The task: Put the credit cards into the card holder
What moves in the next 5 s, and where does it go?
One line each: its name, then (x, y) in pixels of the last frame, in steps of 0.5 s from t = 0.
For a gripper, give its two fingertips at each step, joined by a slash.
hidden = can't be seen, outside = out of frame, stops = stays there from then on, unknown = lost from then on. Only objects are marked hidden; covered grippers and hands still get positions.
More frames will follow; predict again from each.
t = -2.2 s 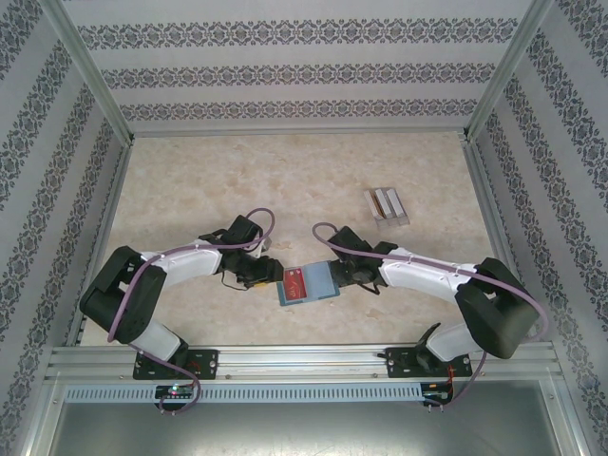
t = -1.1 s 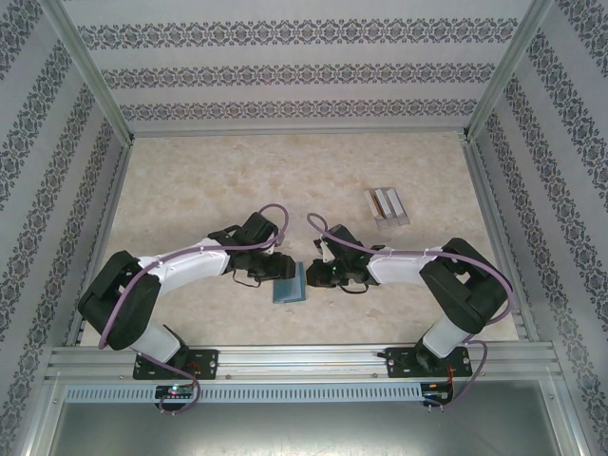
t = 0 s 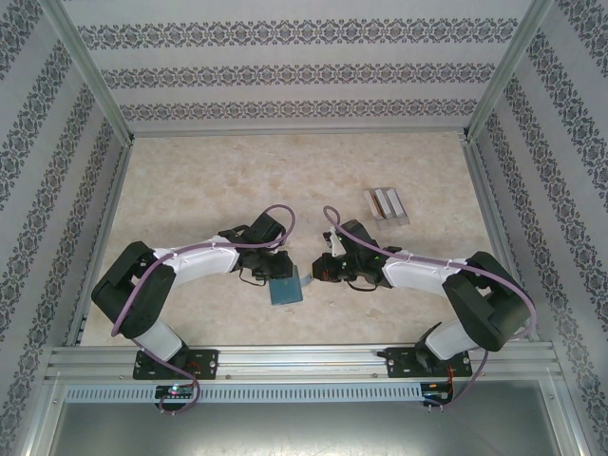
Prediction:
robot's left gripper: (285, 275)/(290, 274) (273, 270)/(278, 269) (265, 284)/(270, 283) (274, 282)/(278, 281) stops
robot's right gripper: (312, 273)/(312, 273) (301, 276)/(302, 276) (293, 274)/(293, 274) (289, 277)/(289, 277) (291, 273)/(291, 273) (293, 276)/(293, 276) (291, 277)/(291, 277) (293, 274)/(293, 274) (294, 271)/(294, 271) (291, 272)/(292, 272) (293, 277)/(294, 277)

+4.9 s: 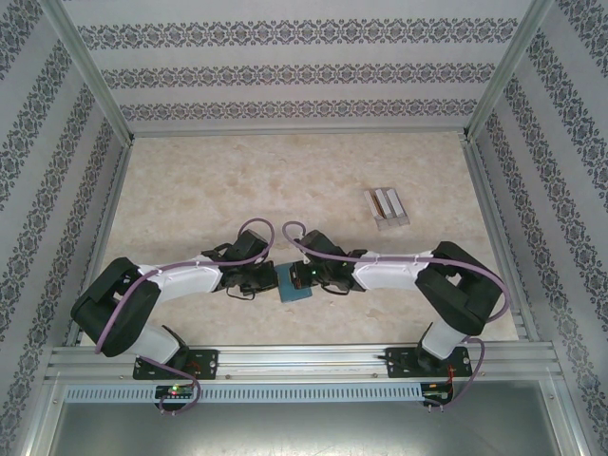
robot's left gripper: (275, 284)/(276, 284) (275, 285)/(277, 285) (275, 285)/(277, 284) (275, 284)/(276, 283) (267, 271)/(268, 270) (268, 275)/(271, 273) (264, 279)/(269, 277) (265, 282)/(270, 280) stops
robot's right gripper: (293, 275)/(294, 275) (293, 279)/(293, 279) (292, 280)/(292, 280) (289, 277)/(289, 277) (285, 270)/(291, 267) (300, 276)/(305, 275) (294, 287)/(303, 284) (295, 283)/(305, 280) stops

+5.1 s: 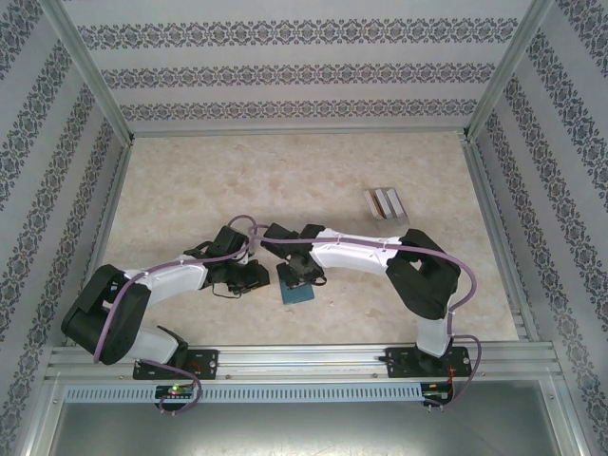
robot's right gripper: (294, 283)/(301, 280) (296, 281)/(300, 280) (296, 277)/(307, 273) (306, 271)/(312, 269) (306, 269)/(307, 269) (301, 275)/(302, 275) (298, 279)/(298, 279) (294, 280)/(299, 279) (294, 280)/(295, 280) stops

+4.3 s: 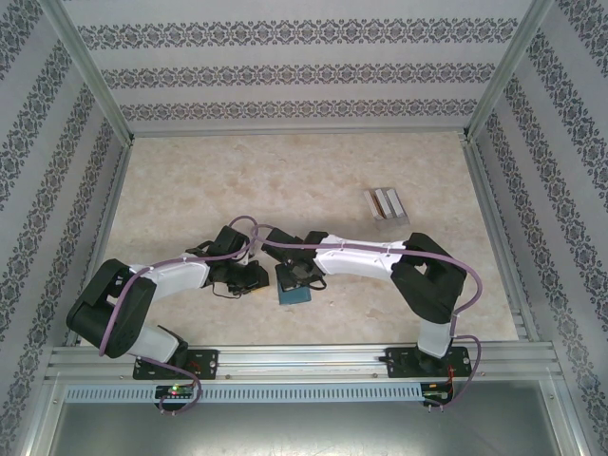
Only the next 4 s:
robot's left gripper: (265, 286)/(269, 285) (265, 286)/(269, 285) (265, 286)/(269, 284) (249, 260)/(262, 255) (201, 221)/(236, 219) (201, 226)/(233, 237) (180, 214)/(213, 218) (182, 211)/(214, 212) (182, 211)/(214, 213)
robot's right gripper: (293, 281)/(294, 281) (292, 283)/(293, 282) (289, 281)/(293, 280) (305, 239)/(336, 233) (382, 229)/(421, 226) (405, 236)/(441, 238) (400, 220)/(433, 221) (396, 207)/(428, 208) (394, 206)/(426, 207)

